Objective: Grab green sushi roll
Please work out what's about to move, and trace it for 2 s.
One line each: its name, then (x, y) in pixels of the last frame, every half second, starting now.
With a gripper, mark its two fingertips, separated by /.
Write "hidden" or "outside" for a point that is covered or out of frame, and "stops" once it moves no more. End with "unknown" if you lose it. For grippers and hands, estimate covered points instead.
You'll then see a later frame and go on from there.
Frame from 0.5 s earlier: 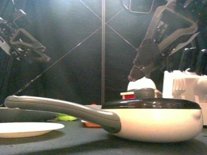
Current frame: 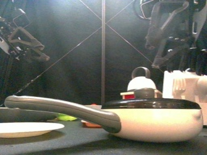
right gripper: (149, 48)/(154, 67) (199, 58)/(204, 71) outside outside outside

